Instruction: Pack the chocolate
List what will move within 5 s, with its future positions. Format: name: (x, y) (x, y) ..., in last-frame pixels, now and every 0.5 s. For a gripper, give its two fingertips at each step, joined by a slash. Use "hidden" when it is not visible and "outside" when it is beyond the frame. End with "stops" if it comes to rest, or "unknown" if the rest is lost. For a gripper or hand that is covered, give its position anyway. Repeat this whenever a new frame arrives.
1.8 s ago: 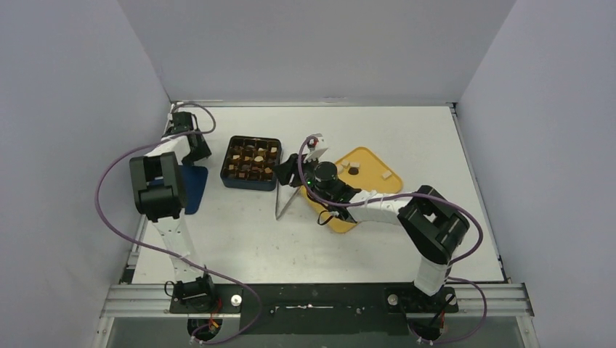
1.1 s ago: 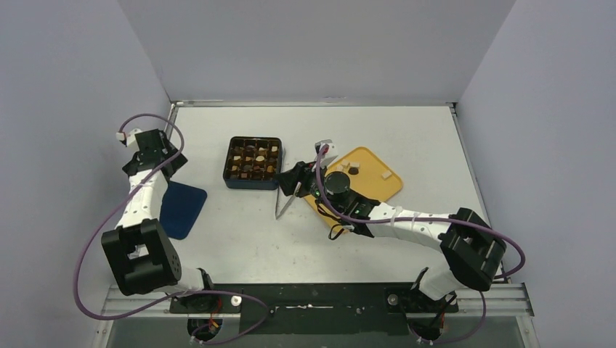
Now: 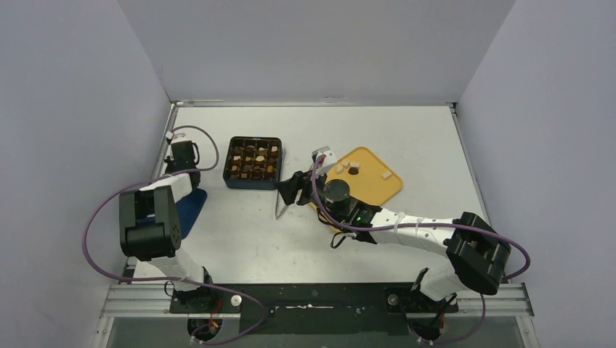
blue box lid: (179, 209) (179, 209) (182, 210) (198, 215) (207, 217) (209, 217) (209, 217) (213, 216) (218, 214) stops
robot's left gripper: (178, 178)/(179, 178) (148, 185)/(148, 185) (149, 193)/(149, 193) (168, 193)/(168, 193) (182, 191)/(183, 191) (162, 215)/(171, 196) (172, 232)/(178, 212) (175, 219)/(178, 205) (181, 221)/(183, 208) (191, 224)/(191, 209) (186, 226)/(189, 206)
robot's right gripper: (279, 183)/(293, 178) (284, 182)/(298, 176) (284, 182)/(298, 176) (286, 181)/(300, 175) (273, 185)/(289, 181) (230, 202)/(247, 194) (223, 210)/(239, 202) (219, 210)/(235, 204) (214, 205)/(228, 201) (212, 207)/(228, 201) (235, 198)/(253, 191)

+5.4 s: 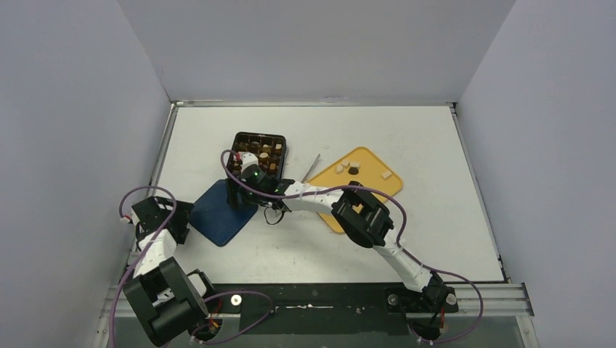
blue box lid: (223, 212) (217, 216) (215, 219) (224, 219) (225, 218) (221, 218) (217, 219) (209, 216) (208, 218) (223, 217) (228, 206)
robot's left gripper: (188, 227)/(192, 207) (186, 226)/(189, 206) (183, 230)/(187, 209) (191, 229)/(194, 210) (194, 228)/(196, 217) (193, 227)/(194, 218) (188, 228)/(190, 220) (191, 225)/(192, 216) (199, 226)/(200, 218) (199, 226)/(200, 218) (176, 211)/(179, 195)
robot's right gripper: (231, 202)/(248, 195) (224, 205)/(240, 200) (220, 203)/(234, 200) (213, 216)/(227, 211) (234, 196)/(248, 192) (230, 200)/(240, 196) (228, 198)/(236, 197) (210, 190)/(216, 189) (205, 205)/(211, 204) (232, 201)/(233, 201) (237, 192)/(238, 192)

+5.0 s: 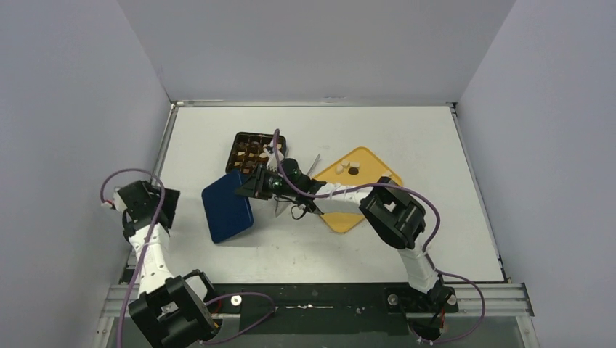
blue box lid: (228, 206) (238, 167) (246, 150) (251, 147) (253, 148) (254, 150) (256, 152) stops
robot's left gripper: (174, 210)/(178, 194) (160, 165)/(175, 144) (203, 156)/(218, 143) (217, 160)/(229, 149) (220, 154)/(230, 144) (222, 153)/(229, 145) (230, 151)/(234, 147) stops
robot's right gripper: (237, 191)/(239, 192) (252, 154)/(253, 154) (269, 136)/(269, 137) (269, 136)/(270, 137) (271, 138)/(271, 139) (273, 142)/(273, 143) (277, 146)/(277, 148) (284, 144)/(287, 148) (290, 148)/(295, 152) (283, 147)/(289, 150) (286, 151)/(288, 152)

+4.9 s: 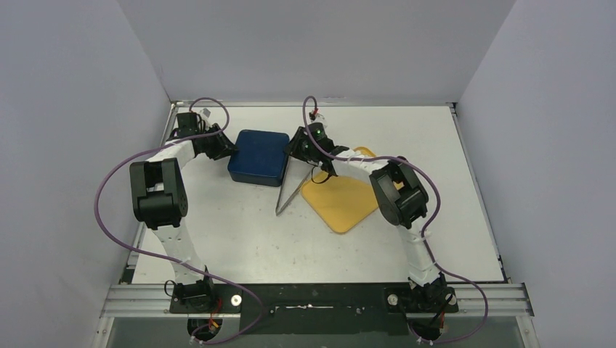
robot's left gripper: (234, 152)/(238, 150) (227, 144)/(233, 140) (240, 126)/(245, 123) (248, 132)/(252, 129) (248, 131)/(252, 128) (248, 131)/(251, 128) (243, 127)/(247, 123) (245, 128)/(251, 123) (221, 135)/(235, 127) (223, 146)/(233, 140) (230, 150)/(236, 146)
robot's right gripper: (286, 151)/(288, 152) (286, 149)/(289, 150) (286, 148)/(289, 149) (289, 144)/(294, 145) (283, 116)/(283, 116) (281, 132)/(281, 132) (282, 127)/(282, 127) (292, 135)/(292, 135) (290, 137)/(294, 138) (282, 132)/(289, 134) (271, 142)/(278, 144)

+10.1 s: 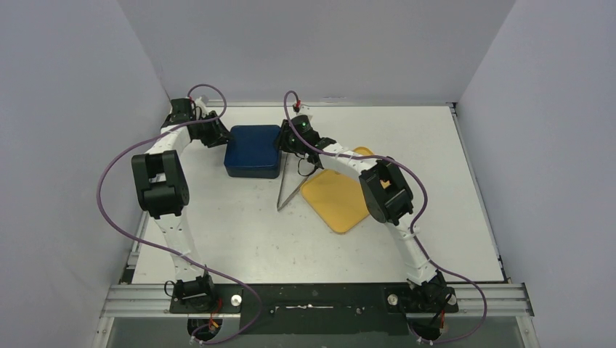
robot's left gripper: (229, 141)/(234, 138) (231, 142)/(236, 138) (221, 130)/(230, 125) (241, 131)/(248, 126) (243, 124)/(249, 120) (244, 120)/(250, 115) (217, 133)/(228, 126) (224, 172)/(233, 161) (230, 164)/(236, 156) (213, 148)/(221, 139) (256, 146)/(263, 142)
robot's right gripper: (276, 143)/(281, 144) (278, 145)/(283, 146) (279, 144)/(284, 146) (280, 143)/(286, 145) (281, 135)/(292, 138) (277, 121)/(289, 121) (276, 120)/(284, 120) (277, 127)/(284, 127) (281, 130)/(283, 130) (280, 135)/(282, 135) (280, 137)/(283, 137)

